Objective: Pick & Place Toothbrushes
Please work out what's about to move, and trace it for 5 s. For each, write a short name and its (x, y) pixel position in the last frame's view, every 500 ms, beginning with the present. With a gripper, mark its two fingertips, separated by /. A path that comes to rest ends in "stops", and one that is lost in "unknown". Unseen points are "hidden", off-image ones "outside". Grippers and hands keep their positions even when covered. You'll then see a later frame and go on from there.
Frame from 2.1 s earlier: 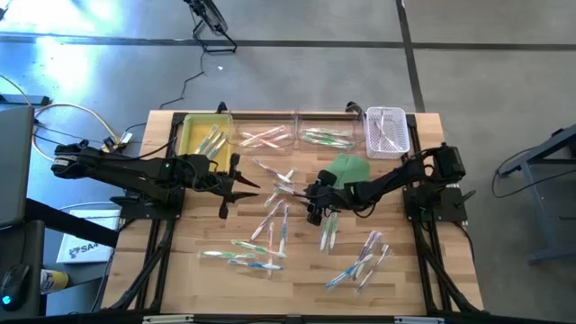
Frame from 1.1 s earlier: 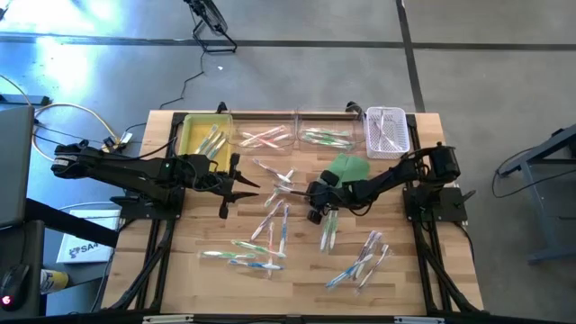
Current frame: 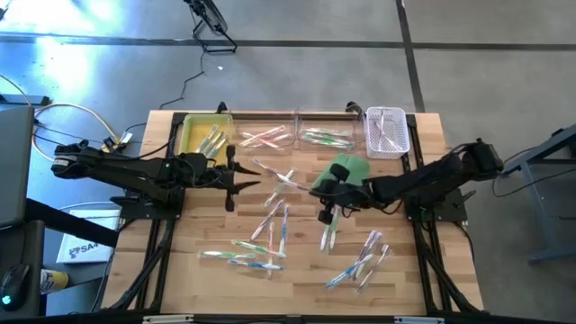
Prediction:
purple wrapped toothbrush: (292, 183) (285, 176) (292, 173) (292, 170) (292, 163) (291, 164) (289, 168) (288, 169) (313, 155) (330, 129) (354, 118)
robot's left gripper: (261, 174)/(261, 181) (262, 159)/(262, 165) (262, 153)/(263, 160) (268, 157)/(268, 164) (271, 152)/(271, 164) (280, 152)/(281, 166) (285, 158)/(283, 173) (284, 162)/(281, 177) (284, 165)/(281, 180) (284, 170)/(280, 185) (284, 173)/(279, 188)
robot's right gripper: (310, 192)/(310, 192) (307, 185)/(307, 185) (304, 180)/(304, 179) (305, 176)/(305, 176) (304, 169)/(304, 169) (303, 169)/(303, 169) (301, 174)/(302, 174) (302, 173)/(302, 173) (310, 163)/(311, 162) (343, 135)/(344, 135) (359, 132)/(360, 132)

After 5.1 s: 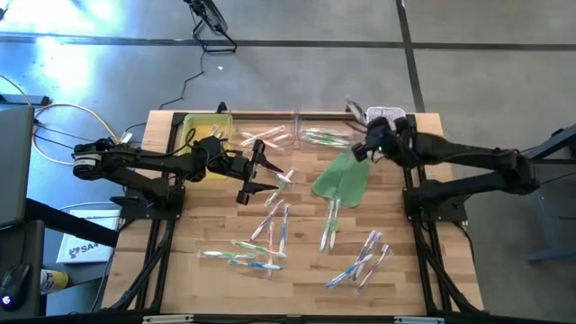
purple wrapped toothbrush: (359, 117) (367, 123) (374, 128) (377, 131) (380, 134) (383, 136) hidden hidden (383, 136) stops
robot's left gripper: (284, 173)/(279, 188) (284, 175)/(279, 189) (284, 175)/(279, 190) (284, 176)/(279, 191) (284, 176)/(279, 191) (284, 176)/(279, 191) (285, 170)/(281, 185) (277, 160)/(277, 173) (272, 159)/(272, 162) (263, 153)/(263, 154) (252, 158)/(252, 158)
robot's right gripper: (366, 131)/(366, 131) (387, 141)/(387, 141) (390, 144)/(391, 143) (388, 144)/(394, 141) (374, 138)/(379, 136) (343, 152)/(343, 152) (321, 159)/(321, 158) (313, 163)/(313, 163) (306, 165)/(306, 165) (312, 176)/(312, 176) (326, 169)/(326, 169)

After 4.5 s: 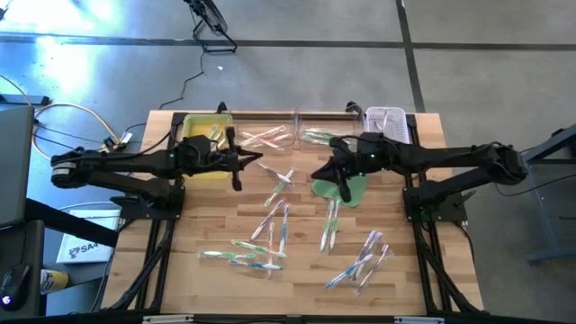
robot's left gripper: (263, 153)/(263, 154) (252, 158)/(252, 158) (249, 157)/(249, 157) (249, 157)/(249, 157) (249, 158)/(249, 158) (249, 158)/(249, 158) (249, 159)/(249, 159) (248, 162)/(248, 162) (247, 164)/(247, 165) stops
robot's right gripper: (312, 176)/(312, 176) (326, 169)/(326, 169) (326, 178)/(326, 178) (326, 187)/(326, 187) (327, 188)/(327, 188) (327, 191)/(327, 191) (331, 182)/(331, 182) (333, 195)/(333, 195) (337, 210)/(337, 210) (336, 202)/(342, 201) (336, 206)/(341, 205)

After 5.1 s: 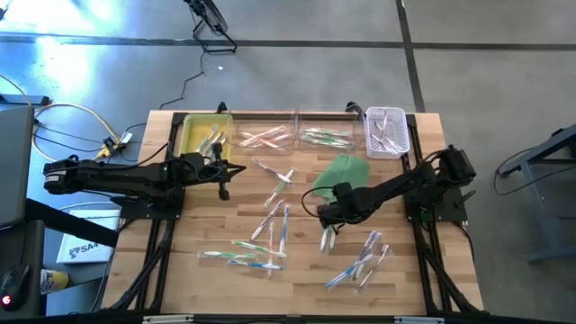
green wrapped toothbrush: (335, 224) (336, 226) (337, 228) (339, 226) (340, 208) (341, 164) (335, 147) (330, 137) stops
robot's right gripper: (336, 207)/(342, 206) (335, 208)/(340, 207) (338, 211)/(338, 211) (336, 210)/(336, 210) (335, 190)/(335, 190) (326, 143)/(326, 143) (335, 110)/(335, 110) (325, 118)/(325, 118) (324, 122)/(325, 120) (324, 121)/(327, 115) (303, 149)/(306, 146)

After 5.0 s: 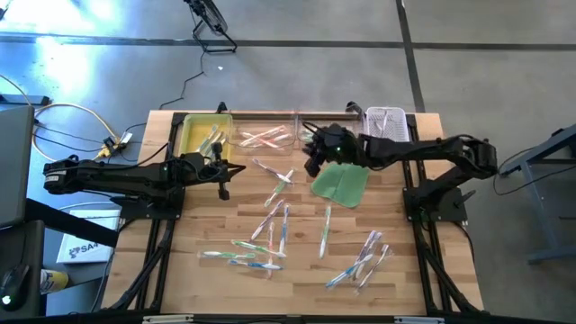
robot's right gripper: (303, 149)/(306, 146) (298, 168)/(300, 164) (297, 183)/(299, 180) (305, 205)/(308, 202) (309, 197)/(309, 197) (316, 200)/(316, 200) (321, 209)/(326, 207) (325, 210)/(332, 208) (326, 214)/(332, 213) (328, 215)/(331, 214) (329, 218)/(330, 217)

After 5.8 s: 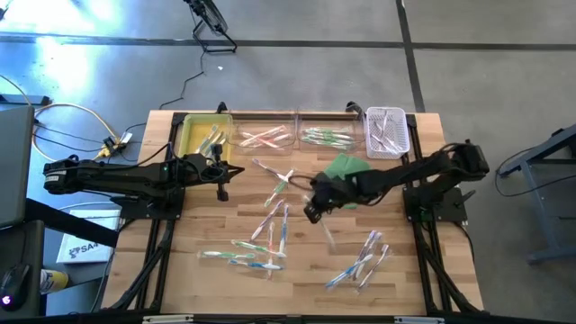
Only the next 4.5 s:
green wrapped toothbrush: (323, 223) (329, 170) (329, 156) (329, 142) (329, 134) stops
robot's right gripper: (309, 204)/(309, 204) (313, 149)/(313, 149) (320, 119)/(321, 119) (316, 111)/(316, 111) (317, 118)/(318, 116) (314, 122)/(317, 116) (313, 126)/(315, 120) (301, 156)/(301, 155) (296, 175)/(296, 174) (290, 164)/(290, 164)

